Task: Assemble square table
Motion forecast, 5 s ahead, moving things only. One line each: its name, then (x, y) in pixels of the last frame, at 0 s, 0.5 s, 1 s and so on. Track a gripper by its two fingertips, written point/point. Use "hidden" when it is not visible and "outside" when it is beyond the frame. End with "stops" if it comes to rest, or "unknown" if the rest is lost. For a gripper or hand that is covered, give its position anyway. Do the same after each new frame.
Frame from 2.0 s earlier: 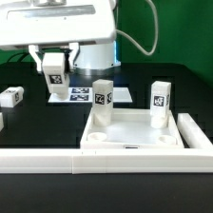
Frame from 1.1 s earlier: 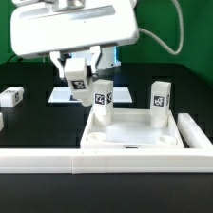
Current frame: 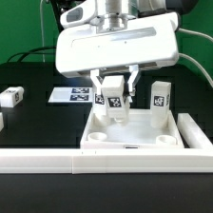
white table leg: (115, 99) (141, 100) (160, 98) (169, 97) (169, 99) (166, 101) (163, 104) (164, 110) (169, 116) (170, 117) (167, 114)
white square tabletop: (132, 132) (132, 132) (132, 132) (132, 132) (132, 132) (132, 132) (132, 132) (132, 132) (130, 132) (130, 131) (127, 131)
white table leg: (103, 101) (103, 101) (103, 101) (103, 101) (103, 101) (103, 101) (103, 101) (103, 101) (98, 101) (97, 102) (92, 102)
white table leg: (160, 103) (160, 103) (160, 103) (160, 103) (160, 103) (160, 103) (160, 103) (160, 103) (154, 101) (153, 101) (148, 100)
gripper: (107, 97)/(125, 96) (143, 97)/(161, 95) (146, 98)/(165, 95) (161, 94)/(180, 92) (162, 97)/(181, 95) (152, 99)/(171, 97) (152, 99)/(171, 98) (155, 107)/(174, 106) (160, 114)/(179, 113) (160, 114)/(179, 113) (158, 113)/(176, 112)

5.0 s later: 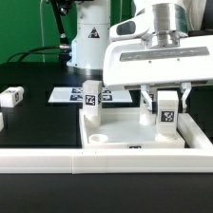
white table leg: (167, 114) (170, 115) (171, 116) stops
gripper: (158, 113)/(176, 112) (161, 116)/(179, 115) (150, 117)/(190, 115) (153, 108)/(195, 105) (152, 104)/(193, 100) (151, 109)/(191, 102) (149, 109)/(190, 103) (146, 108)/(187, 105) (146, 107)/(187, 106) (153, 107)/(193, 109) (152, 107)/(193, 107)

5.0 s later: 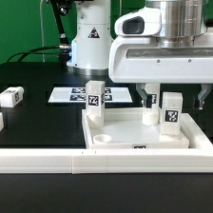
white table leg: (172, 116) (171, 116) (171, 116) (172, 116) (173, 116) (176, 116) (177, 116) (177, 116) (177, 116) (176, 116) (169, 115)
gripper: (152, 107)/(193, 107) (163, 107)/(181, 108) (163, 107)/(181, 108) (166, 107)/(181, 109) (173, 106)/(183, 110) (173, 106)/(182, 111) (163, 103)/(195, 110) (158, 105)/(196, 108) (153, 103)/(192, 103) (149, 103)/(189, 102) (158, 103)/(180, 103)

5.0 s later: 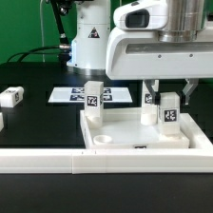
white table leg: (169, 115) (170, 115) (173, 116) (175, 116) (177, 116) (179, 116) (179, 116) (179, 116) (179, 116) (177, 116) (176, 116)
white square tabletop: (130, 131) (130, 131) (132, 132) (134, 131) stops
white table leg: (94, 103) (94, 103) (95, 103) (96, 103) (98, 102) stops
white table leg: (150, 100) (150, 100) (150, 100) (151, 100) (153, 100) stops
gripper: (158, 103)/(180, 103) (160, 103)/(179, 103) (168, 103)/(185, 106) (174, 101)/(186, 107) (171, 99)/(191, 110) (165, 99)/(199, 109) (161, 101)/(201, 107) (161, 106)/(201, 105) (160, 110)/(192, 103) (169, 108)/(183, 105) (168, 108)/(184, 106)

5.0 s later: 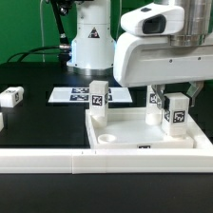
white square tabletop: (134, 131) (141, 129) (141, 128) stops
white table leg: (99, 102) (107, 100) (109, 99) stops
white table leg: (154, 100) (163, 99) stops
gripper: (168, 108)/(184, 106) (172, 106)/(190, 108) (173, 105)/(189, 110) (174, 103)/(188, 110) (166, 101)/(197, 112) (161, 105)/(201, 109) (160, 108)/(199, 107) (165, 110)/(200, 104) (169, 109)/(190, 105) (172, 108)/(188, 106) (172, 107)/(190, 108)

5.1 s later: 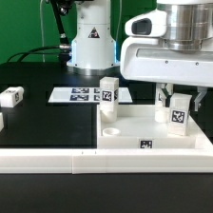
gripper: (173, 107)/(190, 109) (175, 105)/(189, 110) (176, 104)/(190, 111) (168, 103)/(201, 113) (164, 105)/(203, 110) (166, 108)/(203, 106) (165, 111)/(196, 104) (174, 109)/(188, 106) (173, 108)/(190, 107) (172, 106)/(190, 109) (174, 105)/(187, 110)

